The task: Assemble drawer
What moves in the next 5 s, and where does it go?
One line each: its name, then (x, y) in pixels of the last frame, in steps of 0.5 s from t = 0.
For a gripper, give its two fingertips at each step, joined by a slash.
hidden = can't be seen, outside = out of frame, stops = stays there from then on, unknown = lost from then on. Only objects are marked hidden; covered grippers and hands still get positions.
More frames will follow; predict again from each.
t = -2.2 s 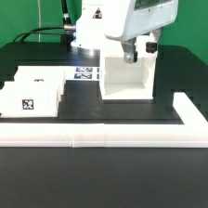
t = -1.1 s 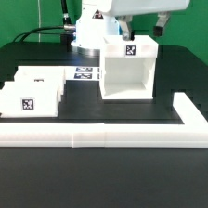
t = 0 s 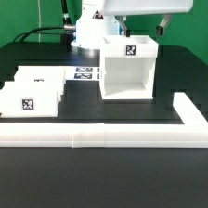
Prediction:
white drawer housing: (128, 67) (128, 67) (129, 68) (130, 68) (130, 72) (130, 79) (127, 86) (129, 87) (138, 85) (148, 84) (156, 85)
gripper: (129, 37)/(157, 35) (133, 44)/(162, 42) (138, 49)/(166, 48) (151, 49)/(154, 49) (152, 49)/(153, 49) (153, 57)/(155, 57) (151, 65)/(153, 65) (154, 65)/(156, 65) (172, 68)/(174, 68) (170, 68)/(172, 68) (169, 71)/(169, 72)

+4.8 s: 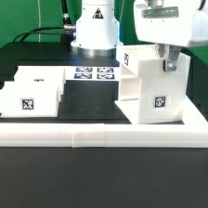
white drawer housing: (153, 84) (160, 88) (163, 91) stops
gripper: (167, 70)/(169, 70) (171, 75)/(171, 76) (176, 81)/(177, 81) (174, 78)/(182, 82) (172, 76)/(189, 82) (164, 53)/(192, 53) (157, 49)/(194, 48) (139, 48)/(180, 45) (113, 47)/(151, 43) (75, 52)/(112, 49) (71, 55)/(107, 52)

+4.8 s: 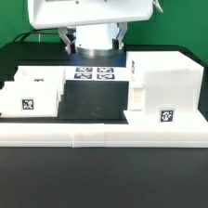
white drawer with knob: (29, 99) (29, 99) (29, 99) (29, 99) (29, 99) (29, 99) (32, 99) (40, 98) (48, 97) (58, 100) (74, 102)
gripper: (75, 53)/(112, 49) (51, 65)/(86, 62) (37, 84)/(70, 82) (37, 89)/(70, 86) (42, 100)/(74, 98) (51, 100)/(65, 99) (57, 100)/(59, 99) (58, 99)/(60, 99) (70, 97)/(72, 96) (72, 98)/(74, 98) (78, 98)/(79, 97)

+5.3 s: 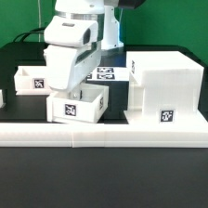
white drawer with knob: (78, 103) (85, 105) (92, 107) (99, 109) (104, 110) (106, 110) (110, 110) (113, 110) stops
gripper: (76, 98)/(77, 98) (77, 100)/(77, 99) (85, 101)/(85, 100) (86, 103)/(86, 102) (88, 104)/(88, 104) (93, 105)/(93, 104) (97, 106)/(97, 105) (100, 106)/(100, 105) (104, 107)/(104, 106) stops

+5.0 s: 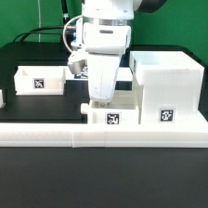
gripper: (102, 106)/(102, 106) (103, 105)/(103, 104) (103, 106)/(103, 105) (102, 106)/(102, 105) (102, 106)/(102, 105) (102, 107)/(102, 106) (101, 107)/(101, 106) (100, 106)/(100, 105) (104, 107)/(103, 106) (103, 108)/(103, 107) (102, 106)/(101, 95)

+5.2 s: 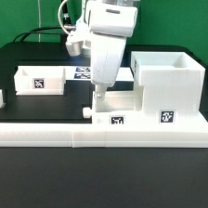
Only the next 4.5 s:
white drawer with knob: (117, 112) (117, 112) (117, 112) (117, 112) (118, 112) (121, 111) (124, 110) (129, 110) (136, 110) (142, 110)
gripper: (100, 99)/(100, 87) (78, 93)/(80, 81) (63, 93)/(66, 80) (51, 100)/(52, 85) (74, 112)/(74, 96) (85, 114)/(83, 98) (86, 115)/(84, 99) (86, 118)/(82, 100) (103, 119)/(98, 100) (107, 120)/(101, 102)

